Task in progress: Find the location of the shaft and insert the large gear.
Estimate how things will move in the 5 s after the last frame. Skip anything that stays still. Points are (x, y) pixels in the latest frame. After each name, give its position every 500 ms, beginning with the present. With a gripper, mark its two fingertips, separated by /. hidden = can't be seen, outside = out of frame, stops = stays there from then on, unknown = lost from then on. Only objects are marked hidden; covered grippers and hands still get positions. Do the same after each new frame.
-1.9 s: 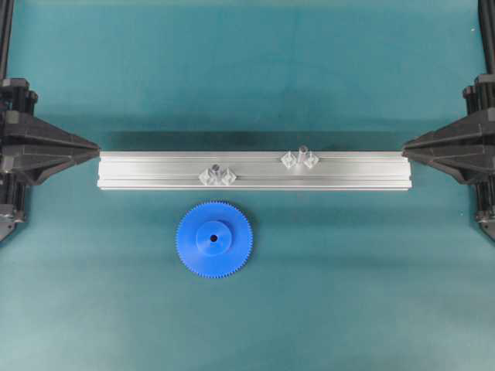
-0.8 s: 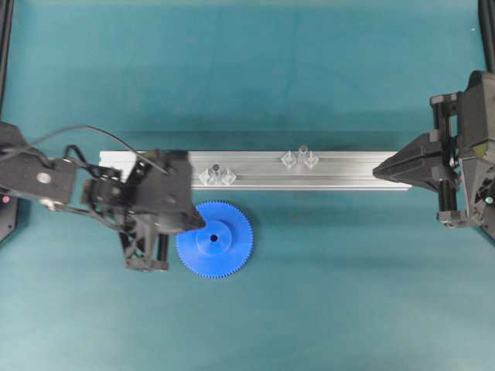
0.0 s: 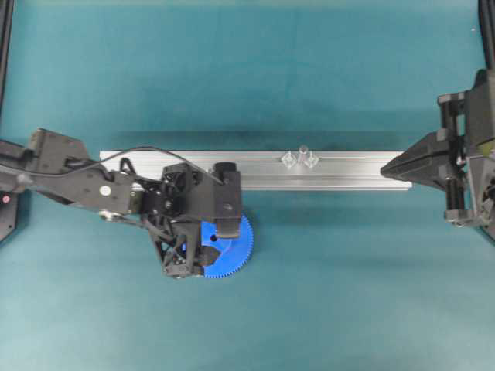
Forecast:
large blue gear: (214, 240) (214, 240) (214, 240) (214, 240) (214, 240) (214, 240) (214, 240) (216, 241) (233, 234) (269, 206) (295, 176)
left gripper: (220, 218)/(220, 254) (217, 220)/(218, 257) (216, 221)/(217, 259) (218, 221)/(220, 259) (223, 221)/(225, 258) (219, 222)/(221, 257) (218, 222)/(220, 257) (219, 224)/(220, 258) (235, 217)/(235, 250) (269, 190)/(268, 223) (294, 160)/(292, 195)
right gripper: (381, 169)/(381, 174) (391, 169)/(391, 173) (396, 167)/(396, 172) (399, 166)/(399, 171) (400, 166)/(400, 170) (400, 165)/(400, 170) (401, 165)/(401, 170) (402, 165)/(402, 170) (405, 162)/(405, 167) (411, 157)/(411, 162) (414, 156)/(414, 160)

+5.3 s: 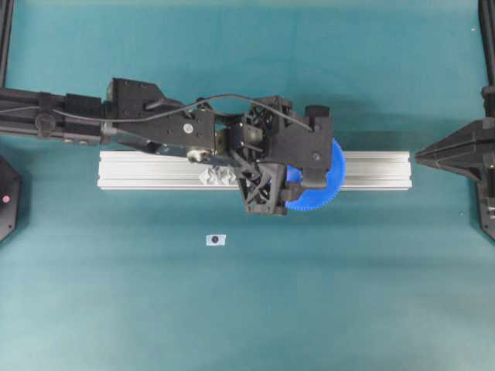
large blue gear: (303, 169) (306, 162) (307, 154) (305, 149) (304, 149) (299, 149) (301, 149) stops
left gripper: (304, 153)/(302, 189) (308, 147)/(307, 182) (311, 139)/(312, 173) (313, 132)/(315, 167) (312, 131)/(314, 167) (302, 131)/(303, 166) (303, 131)/(304, 165) (307, 131)/(309, 165) stops

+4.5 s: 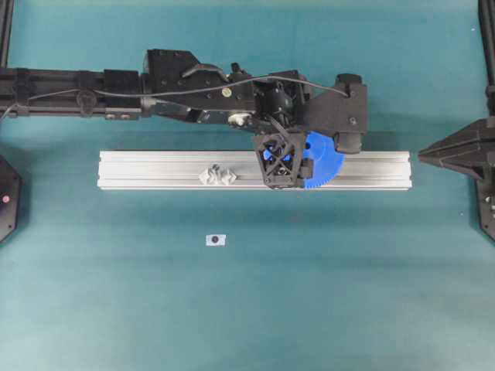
left gripper: (307, 131)/(309, 166) (306, 132)/(307, 167) (306, 133)/(306, 168) (303, 131)/(304, 166) (304, 128)/(306, 162) (311, 130)/(313, 165) (313, 131)/(316, 165) (308, 128)/(309, 162) (304, 125)/(303, 160) (314, 111)/(317, 150) (307, 111)/(310, 152)

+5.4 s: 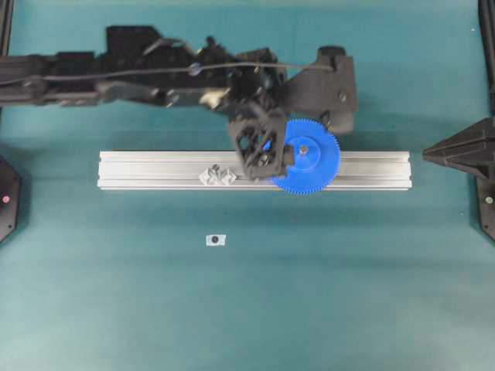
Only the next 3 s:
left gripper: (290, 112)/(292, 157) (259, 124)/(262, 175) (249, 124)/(251, 174) (238, 125)/(240, 176) (228, 133)/(232, 181) (221, 139)/(224, 187) (222, 139)/(225, 187)

